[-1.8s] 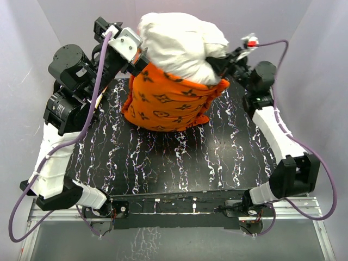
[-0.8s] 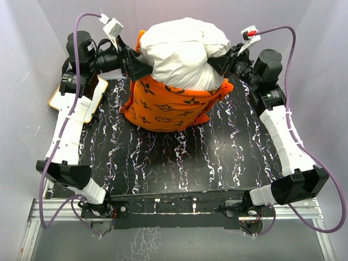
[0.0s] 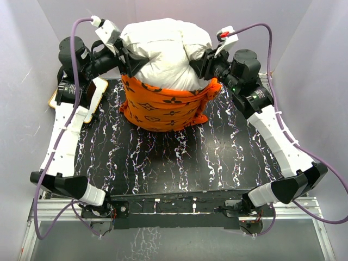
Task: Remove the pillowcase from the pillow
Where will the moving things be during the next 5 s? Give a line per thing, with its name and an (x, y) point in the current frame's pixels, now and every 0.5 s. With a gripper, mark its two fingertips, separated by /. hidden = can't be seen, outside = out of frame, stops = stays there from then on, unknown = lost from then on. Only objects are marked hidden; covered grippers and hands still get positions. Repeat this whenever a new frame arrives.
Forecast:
white pillow: (166, 73) (176, 78) (182, 84) (184, 86) (184, 87) (185, 86) (186, 85) (186, 85) (188, 86) (191, 87) (170, 102)
orange patterned pillowcase: (166, 103) (169, 100) (170, 97) (169, 95) (169, 92) (169, 90) (171, 88) (171, 88) (173, 88) (176, 87) (173, 93)
robot's left gripper: (139, 46)/(149, 58) (148, 51)/(149, 52) (172, 74)/(172, 76) (170, 75)/(171, 76) (156, 56)/(168, 75) (134, 68)/(149, 78) (141, 66)/(154, 73) (140, 74)/(152, 79) (132, 77)/(144, 82) (137, 75)/(146, 78) (136, 79)/(137, 80)
robot's right gripper: (189, 62)/(194, 60) (183, 42)/(203, 26) (162, 67)/(173, 42) (171, 92)/(179, 65) (169, 79)/(170, 77) (185, 69)/(186, 67) (182, 70)/(183, 69) (177, 72)/(179, 70) (184, 71)/(185, 70) (189, 78)/(189, 77) (174, 93)/(174, 92)

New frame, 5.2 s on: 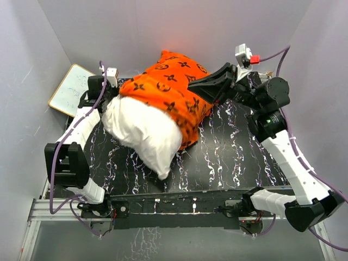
white pillow: (159, 111) (170, 116) (171, 111) (168, 110) (141, 106) (138, 106) (151, 106) (152, 106) (145, 102) (152, 97) (160, 101)
orange patterned pillowcase: (171, 96) (191, 92) (197, 95) (187, 85) (136, 77) (119, 86) (127, 93) (129, 95) (127, 94) (131, 94) (131, 98)
small yellow-framed whiteboard: (80, 93) (80, 93) (80, 93) (80, 93) (80, 93) (77, 95) (71, 99) stops
robot's left gripper: (122, 98)/(123, 98) (139, 88)/(140, 89) (142, 90)/(142, 90) (139, 91)/(139, 92) (134, 71)/(134, 71) (166, 81)/(167, 82) (168, 79)/(169, 80) (167, 80)/(168, 81) (172, 87)/(173, 88) (163, 70)/(164, 71) (152, 83)/(153, 84)
robot's right gripper: (186, 87)/(187, 85) (135, 143)/(143, 120) (134, 148)/(145, 127) (171, 106)/(188, 94) (152, 77)/(166, 66) (191, 77)/(209, 74) (219, 103)/(235, 104) (195, 116)/(202, 109) (180, 107)/(183, 105) (208, 83)/(210, 83) (219, 84)/(220, 84)

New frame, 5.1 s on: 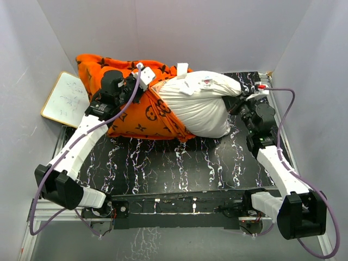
white pillow: (162, 102) (172, 99) (173, 93) (174, 91) (175, 91) (174, 91) (182, 91) (183, 90) (177, 91) (175, 91) (179, 92)
orange patterned pillowcase: (132, 99) (149, 98) (151, 91) (151, 87) (151, 86) (150, 85) (160, 89) (161, 91) (153, 89) stops
robot's left gripper: (146, 85)/(147, 86) (129, 77)/(144, 92) (177, 110)/(175, 134) (189, 134)/(178, 149) (199, 126)/(188, 138) (189, 127)/(188, 128) (179, 120)/(179, 121) (160, 103)/(155, 119) (194, 110)/(184, 126) (189, 116)/(185, 120) (176, 112)/(175, 113)
robot's right gripper: (225, 94)/(226, 94) (231, 91)/(232, 91) (225, 77)/(226, 77) (216, 81)/(225, 84) (223, 95)/(236, 104) (204, 118)/(215, 124) (219, 109)/(219, 110) (229, 102)/(230, 103) (210, 105)/(211, 105) (212, 107)/(213, 107) (224, 108)/(225, 108)

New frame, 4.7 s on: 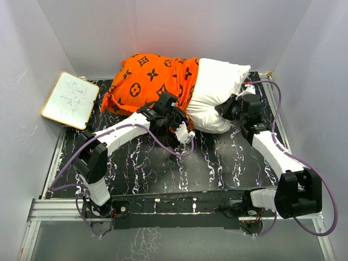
white pillow: (175, 91) (182, 92) (181, 91) (184, 95) (182, 97) (178, 102) (183, 100) (188, 98) (192, 96) (175, 104) (165, 117)
orange patterned pillowcase: (152, 88) (154, 87) (155, 91) (156, 95) (153, 96) (151, 98) (152, 100) (153, 102) (154, 104) (141, 109) (136, 116)
robot's left gripper: (184, 115)/(183, 116) (164, 110)/(164, 111) (145, 101)/(143, 116) (159, 69)/(166, 85) (177, 79)/(182, 87) (167, 112)/(169, 115) (162, 112)/(167, 119) (94, 67)/(111, 69) (95, 81)/(109, 90) (137, 72)/(147, 83) (151, 90)/(157, 101)
robot's right gripper: (216, 107)/(217, 107) (227, 107)/(227, 108) (224, 95)/(225, 96) (223, 109)/(227, 111) (229, 98)/(244, 106) (227, 75)/(239, 84) (203, 79)/(208, 81) (210, 66)/(210, 66) (217, 50)/(217, 49) (198, 61)/(198, 61) (202, 92)/(215, 95)

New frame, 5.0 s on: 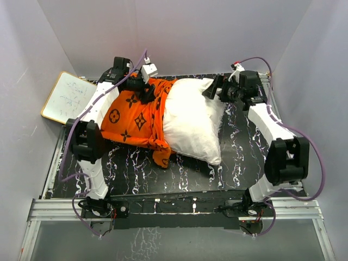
white pillow: (165, 118) (163, 119) (160, 117) (157, 116) (164, 114) (175, 112) (186, 109) (184, 109) (183, 109) (182, 110) (179, 107)
orange patterned pillowcase: (136, 117) (133, 119) (130, 119) (128, 120) (138, 124) (150, 129) (162, 133) (160, 133) (160, 133) (159, 134) (153, 128)
robot's left gripper: (151, 91)/(156, 101) (148, 95)/(153, 104) (149, 98)/(153, 106) (152, 100)/(156, 108) (163, 104)/(168, 113) (111, 106)/(121, 116) (107, 119)/(114, 130) (108, 128)/(110, 132) (106, 119)/(113, 132) (111, 130)/(113, 135) (101, 127)/(101, 128)
robot's right gripper: (203, 92)/(216, 95) (216, 96)/(227, 103) (194, 91)/(198, 96) (185, 95)/(186, 95) (199, 66)/(200, 66) (226, 54)/(226, 53) (224, 47)/(225, 46) (219, 47)/(220, 46) (218, 49)/(219, 48) (217, 51)/(217, 51) (220, 44)/(221, 44)

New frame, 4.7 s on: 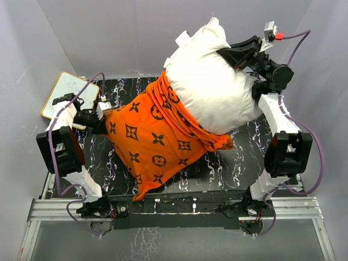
white pillow: (182, 109) (176, 105) (170, 106) (146, 109) (146, 107) (160, 104) (167, 102) (165, 101) (168, 101) (175, 100) (176, 100)
orange patterned pillowcase: (159, 134) (149, 123) (142, 117) (124, 120) (128, 115) (141, 111) (147, 108) (146, 108) (149, 106) (156, 104) (157, 104)
robot's left gripper: (109, 132)/(110, 133) (90, 111)/(91, 112) (78, 109)/(79, 109) (52, 118)/(53, 118) (90, 85)/(91, 86) (96, 90)/(97, 91) (110, 81)/(110, 81) (117, 86)/(118, 87) (113, 72)/(125, 87) (109, 123)/(118, 140) (107, 127)/(108, 128)
robot's right gripper: (217, 49)/(217, 48) (226, 47)/(227, 47) (242, 68)/(243, 68) (276, 64)/(277, 64) (210, 99)/(224, 99) (222, 114)/(239, 119) (228, 106)/(239, 114) (209, 112)/(212, 113) (221, 104)/(222, 104) (224, 106)/(225, 106) (227, 106)/(228, 106)

